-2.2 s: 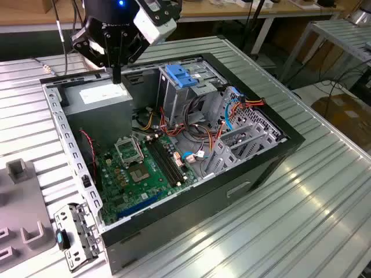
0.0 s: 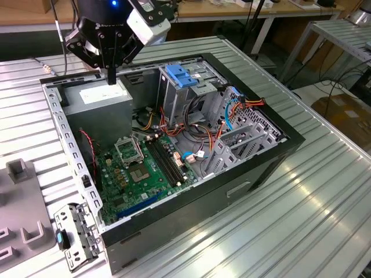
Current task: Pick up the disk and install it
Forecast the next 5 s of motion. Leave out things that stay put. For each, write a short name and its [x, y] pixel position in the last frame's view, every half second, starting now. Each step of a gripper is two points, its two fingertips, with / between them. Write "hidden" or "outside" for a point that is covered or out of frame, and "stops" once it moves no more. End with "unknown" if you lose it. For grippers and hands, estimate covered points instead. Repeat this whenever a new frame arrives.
gripper: [113, 83]/[113, 83] [112, 83]/[112, 83] [111, 83]/[111, 83] [111, 84]/[110, 84] [110, 84]/[109, 84] [109, 84]/[109, 84] [107, 84]/[107, 84] [107, 84]/[107, 84] [106, 85]/[106, 85] stops

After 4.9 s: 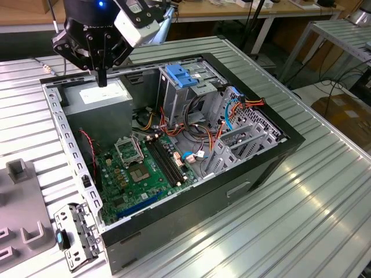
gripper: [104, 85]/[104, 85] [103, 85]/[103, 85] [103, 86]/[102, 86] [102, 86]/[101, 86] [101, 86]/[101, 86] [100, 86]/[100, 86] [99, 86]/[99, 86] stops

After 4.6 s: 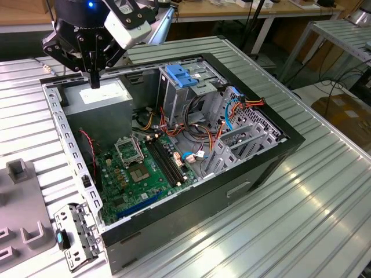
gripper: [97, 87]/[97, 87] [96, 87]/[96, 87] [96, 87]/[95, 87] [95, 88]/[94, 88] [93, 88]/[93, 88] [92, 88]/[91, 88] [90, 89]/[90, 89] [89, 89]/[89, 89] [88, 89]/[88, 89] [80, 91]/[80, 91] [66, 92]/[65, 92]

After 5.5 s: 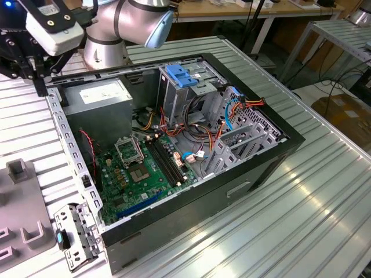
gripper: [50, 94]/[49, 94] [31, 98]/[31, 98] [21, 100]/[20, 100] [10, 102]/[10, 102] outside outside outside outside outside outside outside

